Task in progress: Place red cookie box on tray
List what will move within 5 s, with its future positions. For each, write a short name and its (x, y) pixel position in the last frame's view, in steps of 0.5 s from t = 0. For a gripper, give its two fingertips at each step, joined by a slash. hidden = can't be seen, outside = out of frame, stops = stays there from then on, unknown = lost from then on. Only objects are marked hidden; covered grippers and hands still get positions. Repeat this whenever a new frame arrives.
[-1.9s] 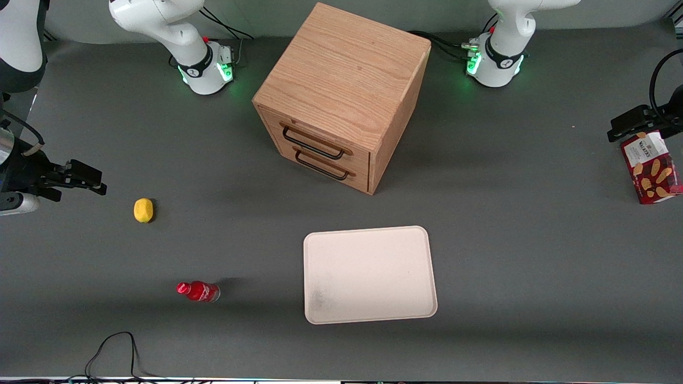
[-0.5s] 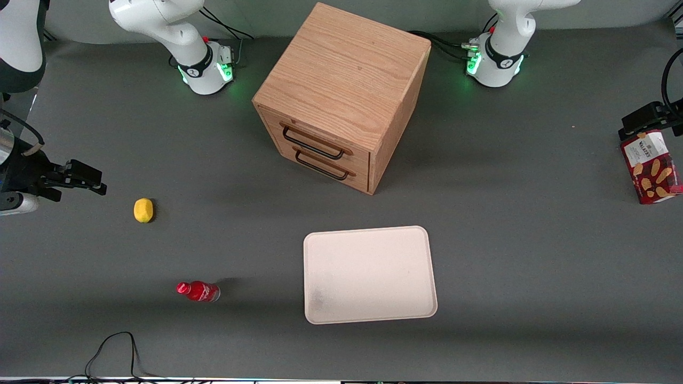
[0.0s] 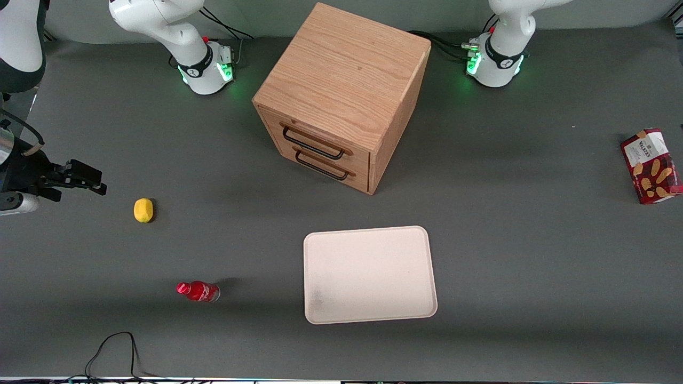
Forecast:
gripper: outside outside outside outside outside outside (654, 162)/outside (643, 165)/(673, 163) (648, 165)/(663, 164) (655, 163)/(656, 163) (679, 162)/(680, 162)

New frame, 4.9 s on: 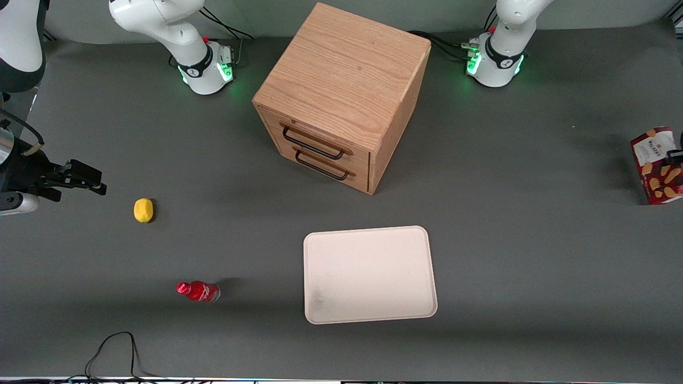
red cookie box: (661, 166) hidden hidden hidden (654, 183) (573, 209) (504, 230) (462, 242) (420, 254) (418, 259) (419, 263)
gripper: (664, 164)/(665, 163) outside outside outside (667, 180)/(669, 179) (567, 210)/(568, 210) (500, 229)/(501, 229) (441, 241)/(442, 240) (418, 253)/(419, 253) (421, 263)/(422, 263) (420, 266)/(421, 266)

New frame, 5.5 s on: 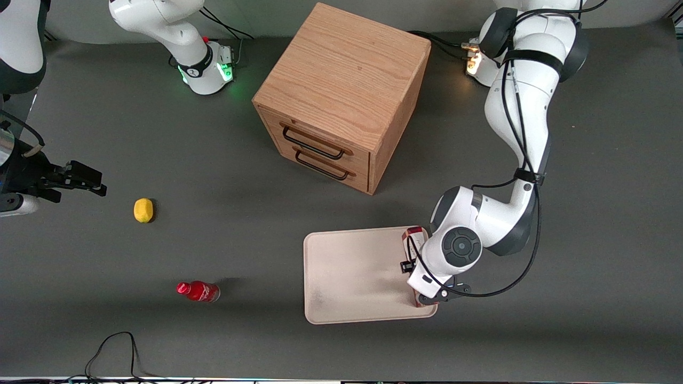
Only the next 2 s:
gripper: (410, 268)/(432, 264) (412, 266)/(443, 259) (471, 248)/(508, 239) (523, 221)/(563, 212) (571, 188)/(614, 181)

